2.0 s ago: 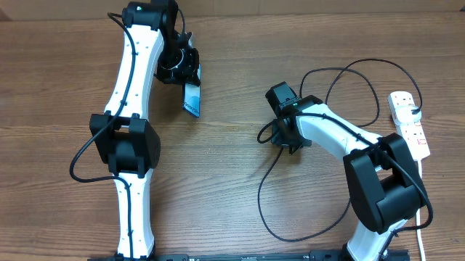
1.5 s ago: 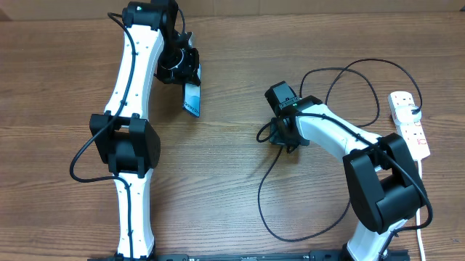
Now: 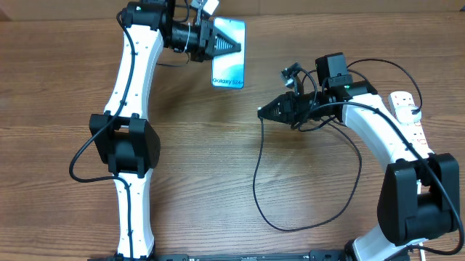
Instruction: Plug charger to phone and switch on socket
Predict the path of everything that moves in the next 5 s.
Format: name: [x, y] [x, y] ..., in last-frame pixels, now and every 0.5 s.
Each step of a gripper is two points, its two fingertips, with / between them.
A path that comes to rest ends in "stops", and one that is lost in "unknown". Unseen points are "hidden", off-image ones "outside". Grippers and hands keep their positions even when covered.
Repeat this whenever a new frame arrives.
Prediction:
Galaxy smartphone with blue screen: [229, 53] [236, 47] [244, 42] [240, 36] [233, 31] [230, 27] stops
black charger cable connector: [260, 113] [252, 104] [244, 95] [239, 86] [235, 77] [234, 71] stops
robot's left gripper: [239, 46]/[239, 46] [243, 38]/[243, 38] [256, 35]/[256, 35] [253, 27]/[253, 27] [228, 20]/[228, 20] [240, 23]/[240, 23] [240, 21]/[240, 21] stops
robot's right gripper: [259, 115]/[259, 115] [250, 107]/[250, 107] [243, 95]/[243, 95] [242, 84]/[242, 84] [241, 77]/[241, 77] [235, 71]/[235, 71] stops

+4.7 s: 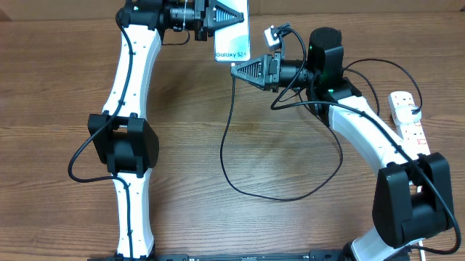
Galaxy smartphone with blue screen: [232, 25] [232, 25] [233, 26] [233, 26] [233, 27] [232, 30] [242, 38] [244, 39] [238, 39] [238, 43] [238, 44]
black charger cable connector: [233, 70] [234, 69] [234, 69] [235, 69] [235, 69] [235, 72] [245, 80] [246, 82] [241, 81] [240, 85] [240, 86]
robot's left gripper: [241, 19]/[241, 19] [243, 19]/[243, 19] [244, 20]/[244, 20] [244, 20]/[244, 20] [244, 21]/[244, 21] [243, 26]/[243, 25] [250, 33]/[250, 33] [255, 35]/[255, 35] [244, 33]/[244, 33] [248, 39]/[248, 39] [248, 40]/[248, 40]
robot's right gripper: [234, 71]/[234, 71] [234, 70]/[234, 70] [234, 70]/[234, 70] [236, 69]/[236, 69] [236, 69]/[236, 69] [236, 70]/[236, 70] [239, 54]/[241, 59] [243, 54]/[247, 63] [257, 76]/[261, 85] [242, 93]/[243, 96] [239, 87]/[240, 89]

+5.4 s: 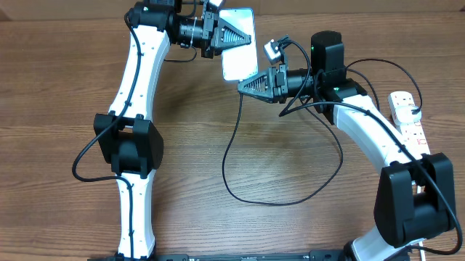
Galaxy smartphone with blue screen: [238, 44] [238, 44] [235, 47] [235, 48] [238, 52] [242, 57] [240, 63] [247, 77] [255, 84] [259, 83] [260, 71]
black charger cable connector: [240, 86] [240, 86] [237, 87] [238, 89] [241, 93] [244, 97] [239, 104] [239, 117] [244, 124] [250, 123] [254, 112]
robot's left gripper: [248, 40]/[248, 40] [248, 40]/[248, 40] [245, 44]/[245, 44] [244, 44]/[244, 44] [242, 45]/[242, 45] [253, 55]/[253, 55] [250, 61]/[250, 61] [257, 77]/[257, 77] [269, 89]/[269, 89] [270, 80]/[270, 80] [273, 69]/[273, 69]
robot's right gripper: [240, 88]/[240, 89] [240, 89]/[240, 89] [237, 89]/[237, 89] [236, 88]/[236, 88] [235, 86]/[235, 86] [239, 61]/[245, 72] [259, 71]/[263, 79] [261, 92]/[265, 96] [261, 101]/[266, 101] [255, 103]/[259, 103] [254, 83]/[256, 85]

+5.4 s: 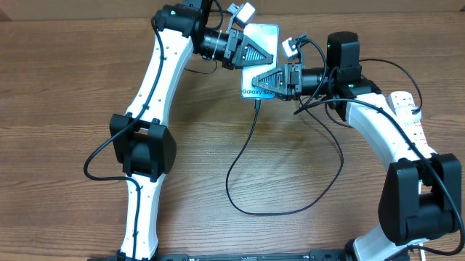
Galaxy smartphone with blue screen: [260, 61] [259, 60] [260, 59] [259, 58] [257, 58] [255, 58] [256, 59] [261, 64] [244, 93] [233, 105] [224, 108]
black charger cable connector: [258, 104] [257, 103] [255, 100] [254, 99] [253, 100] [252, 100] [253, 100] [254, 102] [239, 127] [229, 138] [221, 142]
robot's left gripper: [271, 59]/[271, 59] [270, 58]/[271, 58] [267, 59]/[272, 52] [262, 53]/[263, 51] [260, 53]/[260, 53] [259, 55]/[259, 54] [256, 59]/[262, 52] [235, 64]/[253, 53] [198, 76]/[227, 70] [162, 78]/[197, 77] [149, 76]/[184, 76]
robot's right gripper: [254, 83]/[255, 85] [254, 78]/[254, 78] [254, 75]/[254, 75] [253, 74]/[253, 74] [253, 72]/[254, 74] [253, 70]/[255, 72] [255, 71]/[255, 71] [258, 76]/[258, 76] [243, 106]/[243, 106] [235, 116]/[235, 116] [224, 117]/[224, 117]

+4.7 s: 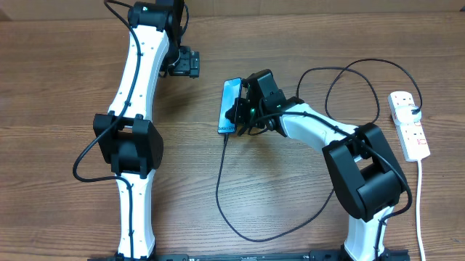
Galaxy smartphone with blue screen: [230, 106] [219, 110] [216, 115] [211, 120] [206, 124] [204, 128] stops
black charger cable connector: [226, 138] [217, 144] [215, 148] [212, 152] [210, 156] [209, 159] [210, 159] [210, 159] [209, 159] [206, 159] [204, 159]
robot's left gripper: [156, 77]/[191, 77] [147, 76]/[182, 75] stops
robot's right gripper: [229, 115]/[229, 115] [220, 120]/[220, 120] [217, 125]/[217, 125] [205, 137]/[211, 138] [201, 134]/[213, 134] [203, 132]/[217, 133] [201, 132]/[219, 133] [206, 130]/[226, 133] [204, 137]/[223, 142] [197, 138]/[219, 144] [227, 134]/[232, 136]

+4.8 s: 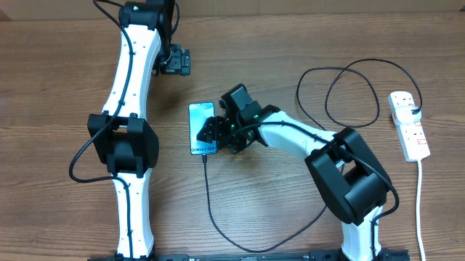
robot's right gripper: [202, 138]/[221, 143] [264, 110]/[264, 110] [362, 104]/[362, 104] [445, 108]/[448, 113] [452, 107]/outside [450, 115]/outside [440, 118]/outside [434, 118]/[463, 140] [425, 124]/[453, 147] stops

